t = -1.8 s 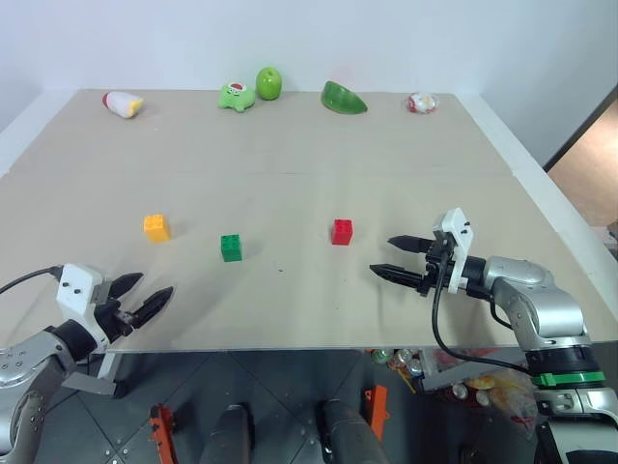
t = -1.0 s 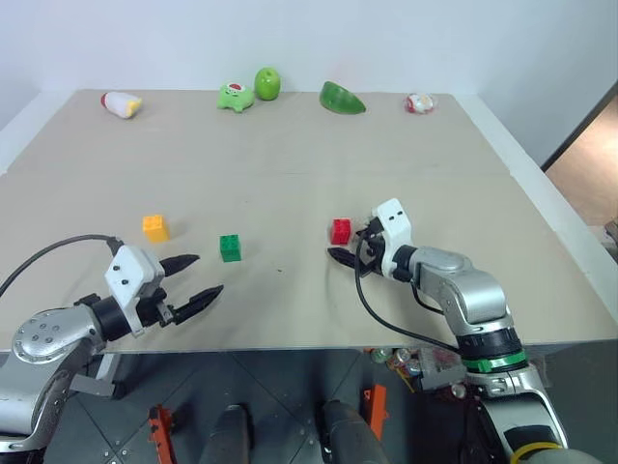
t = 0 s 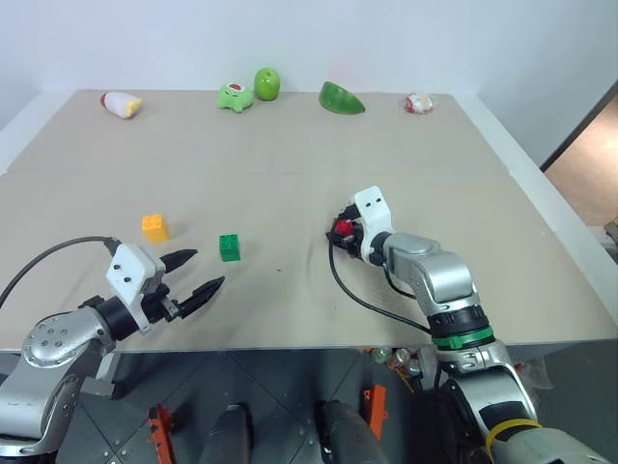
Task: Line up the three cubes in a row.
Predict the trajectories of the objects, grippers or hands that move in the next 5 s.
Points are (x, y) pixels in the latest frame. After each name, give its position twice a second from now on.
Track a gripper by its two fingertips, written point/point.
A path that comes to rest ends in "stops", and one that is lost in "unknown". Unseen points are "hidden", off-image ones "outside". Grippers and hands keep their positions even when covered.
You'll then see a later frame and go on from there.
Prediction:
red toy cube: (343, 230) (352, 269) (351, 268) (348, 275) (347, 281) (348, 288) (350, 291) (350, 290) stops
left gripper: (198, 251)/(225, 276) (194, 253)/(219, 280) (194, 256)/(219, 282) (195, 256)/(220, 282) (196, 257)/(221, 282) (197, 258)/(222, 283) (198, 258)/(223, 283) (190, 260)/(216, 282) (183, 257)/(209, 275) (196, 244)/(220, 261) (212, 238)/(232, 257)
right gripper: (343, 220)/(326, 234) (342, 260)/(341, 284) (336, 260)/(341, 284) (333, 268)/(340, 292) (332, 276)/(340, 299) (332, 283)/(343, 306) (332, 277)/(346, 309) (349, 257)/(368, 302) (367, 227)/(376, 277) (346, 212)/(339, 254) (338, 216)/(328, 253)

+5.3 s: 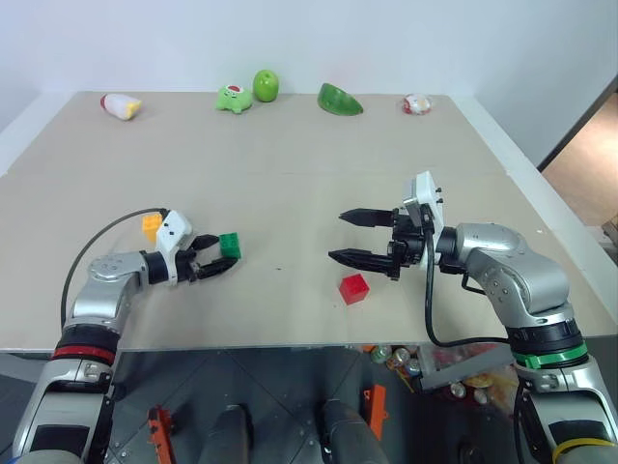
green toy cube: (230, 246) (238, 246) (269, 269) (294, 285) (296, 288) stops
yellow toy cube: (155, 227) (157, 227) (157, 227) (155, 228) (153, 229) (149, 231) (149, 230) (152, 228) (161, 229) (186, 246) (234, 291)
left gripper: (220, 239)/(238, 258) (234, 246)/(244, 257) (263, 264)/(271, 285) (287, 278)/(294, 304) (266, 275)/(271, 307) (177, 266)/(195, 288) (143, 249)/(167, 260) (143, 232)/(169, 237) (154, 231)/(178, 236) (178, 246)/(199, 257) (228, 286)/(242, 306)
right gripper: (339, 217)/(327, 253) (348, 217)/(336, 254) (377, 218)/(365, 254) (393, 214)/(379, 249) (386, 233)/(381, 274) (350, 230)/(354, 280) (335, 226)/(340, 276) (336, 225)/(340, 275) (342, 217)/(341, 264) (357, 205)/(348, 247) (371, 210)/(368, 253)

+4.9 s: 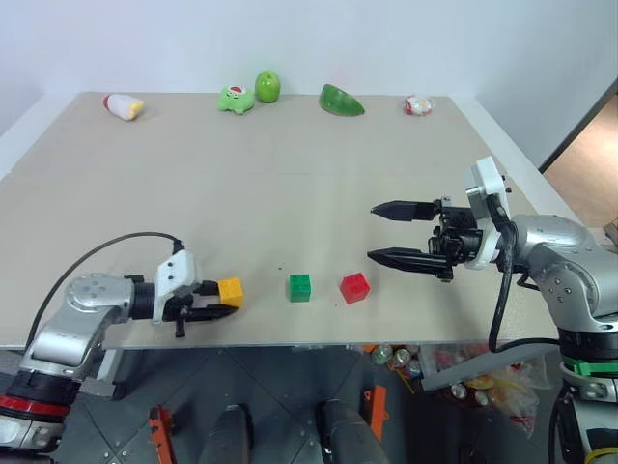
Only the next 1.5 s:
yellow toy cube: (230, 293) (248, 284) (248, 289) (245, 291)
left gripper: (224, 288)/(238, 308) (242, 278)/(254, 299) (244, 276)/(253, 304) (244, 269)/(249, 305)

